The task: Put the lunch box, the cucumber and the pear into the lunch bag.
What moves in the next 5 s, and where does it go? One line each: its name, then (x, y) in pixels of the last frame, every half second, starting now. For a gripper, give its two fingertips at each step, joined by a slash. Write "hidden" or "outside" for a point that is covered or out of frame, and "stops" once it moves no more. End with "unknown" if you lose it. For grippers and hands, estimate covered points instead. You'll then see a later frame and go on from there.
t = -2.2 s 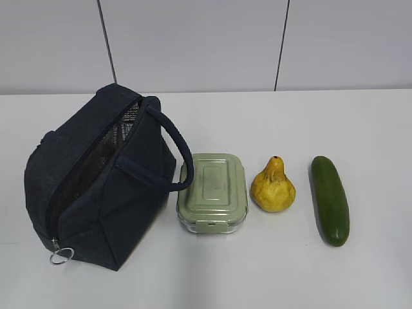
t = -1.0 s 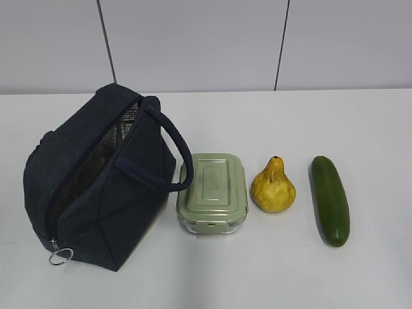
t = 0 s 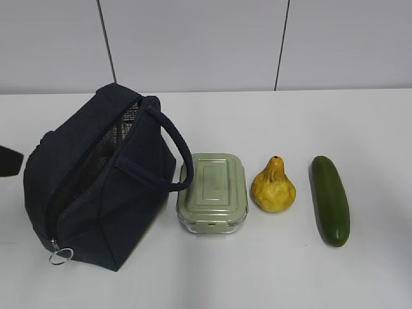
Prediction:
green cucumber: (331, 201) (331, 201) (331, 201) (331, 201) (331, 201) (331, 201) (332, 202) (332, 205) (312, 130) (160, 71) (111, 88)
robot's left gripper: outside/(11, 167) (29, 142)/(47, 144) (30, 156)/(45, 160) (37, 167)/(51, 169) (49, 170)/(50, 170) stops
robot's right gripper: outside (384, 141)/outside (362, 147)/(391, 153) (357, 131)/(385, 138) (342, 147)/(367, 154) (325, 149)/(352, 150) (314, 164)/(342, 164) (313, 177)/(333, 176) (306, 104)/(327, 104) (145, 4)/(166, 13) (85, 38)/(107, 35)

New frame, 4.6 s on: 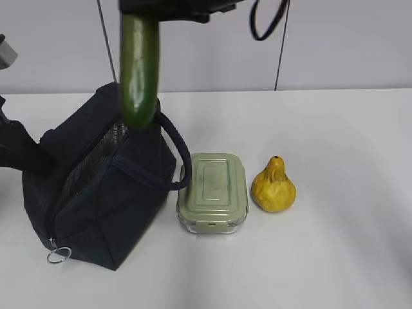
yellow pear: (274, 187) (274, 187) (274, 187) (274, 187) (275, 187) (276, 187) (194, 111) (84, 91) (125, 149) hidden hidden
green cucumber: (139, 64) (107, 91) (129, 136) hidden hidden hidden hidden hidden hidden hidden hidden
robot's right gripper: (128, 1)/(150, 8) (87, 47)/(109, 44) (86, 70)/(119, 56) (220, 84)/(247, 77) (263, 152)/(288, 143) (268, 174)/(281, 170) (229, 82)/(238, 81) (94, 60)/(104, 58) (128, 134)/(142, 128) (181, 96)/(207, 91) (243, 164)/(266, 173)

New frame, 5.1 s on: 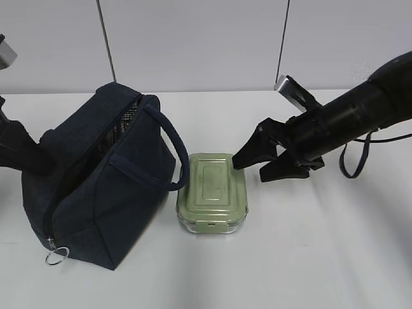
dark blue lunch bag: (100, 178) (100, 178) (100, 178) (100, 178) (104, 177) (109, 176) (114, 175) (110, 174) (107, 174) (107, 173) (122, 168)
green-lidded lunch box: (212, 192) (212, 192) (207, 194) (232, 162) (207, 156) (181, 152) (154, 148) (140, 155) (132, 161) (135, 159) (153, 154)
robot's left gripper: (50, 168)/(50, 168) (50, 169)/(50, 169) (50, 169)/(50, 169) (50, 169)/(50, 169) (50, 168)/(50, 168) (54, 164)/(54, 164) (54, 160)/(54, 160) (55, 159)/(55, 159) (54, 159)/(54, 159) (54, 159)/(54, 159) (61, 158)/(61, 158)
robot's right gripper: (236, 163)/(258, 174) (226, 169)/(246, 184) (218, 184)/(236, 197) (241, 160)/(252, 168) (188, 57)/(202, 70) (118, 74)/(138, 83) (159, 135)/(178, 137) (142, 143)/(165, 144) (148, 96)/(178, 95) (156, 129)/(185, 128) (191, 125)/(193, 125)

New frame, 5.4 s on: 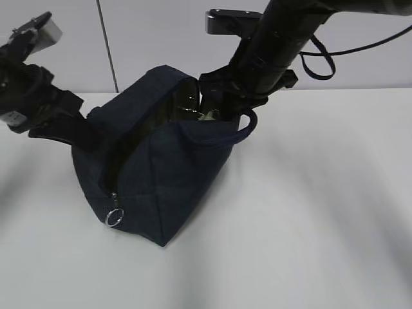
dark blue lunch bag: (154, 156) (173, 160) (188, 163) (191, 164) stops
robot's left gripper: (94, 143)/(94, 143) (127, 141)/(136, 141) (109, 98)/(129, 98) (69, 43)/(91, 44) (38, 114)/(62, 120) (46, 121)/(64, 124) stops
robot's right gripper: (225, 114)/(226, 114) (231, 121)/(245, 119) (225, 71)/(254, 64) (180, 92)/(215, 73) (194, 179)/(227, 155) (165, 215)/(193, 190) (122, 259)/(147, 239) (129, 247)/(155, 234) (122, 249)/(147, 235) (120, 243)/(145, 228) (137, 249)/(162, 235)

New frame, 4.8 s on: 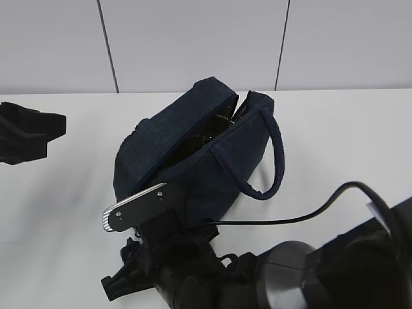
dark blue lunch bag: (192, 165) (194, 165) (193, 165) (195, 166) (194, 165) (193, 165) (194, 166) (195, 165) (196, 162) (198, 161) (200, 162)
robot's left gripper: (46, 121)/(64, 124) (47, 121)/(63, 124) (47, 121)/(63, 123) (47, 121)/(63, 123) (47, 121)/(63, 123) (46, 120)/(62, 122) (46, 119)/(62, 121) (46, 119)/(62, 121) (47, 121)/(63, 123) (68, 157)/(82, 161) (74, 161)/(80, 163)
robot's right gripper: (131, 246)/(156, 231) (136, 243)/(160, 228) (125, 243)/(149, 226) (140, 240)/(158, 228) (143, 236)/(156, 227) (146, 229)/(146, 229) (136, 244)/(151, 233) (151, 230)/(151, 230) (135, 205)/(135, 205) (142, 172)/(142, 172) (143, 186)/(143, 186)

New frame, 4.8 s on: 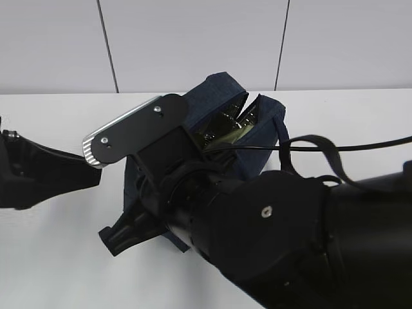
dark blue lunch bag: (200, 162) (201, 163) (200, 158) (201, 158) (202, 160) (203, 163) (202, 165) (200, 166) (201, 167) (200, 170) (200, 174)
robot's left gripper: (88, 171)/(97, 175) (88, 162)/(91, 165) (108, 169)/(112, 180) (121, 178)/(125, 189) (132, 176)/(136, 186) (157, 199)/(157, 200) (153, 198)/(153, 198) (153, 199)/(153, 199) (150, 207)/(150, 207) (150, 206)/(150, 206) (151, 202)/(151, 202)
robot's right gripper: (146, 179)/(146, 179) (142, 190)/(142, 190) (147, 169)/(147, 169) (146, 173)/(146, 173) (142, 180)/(142, 180) (148, 178)/(148, 178) (163, 157)/(163, 157) (186, 125)/(186, 125) (229, 80)/(229, 80) (250, 79)/(250, 79) (247, 99)/(249, 100)

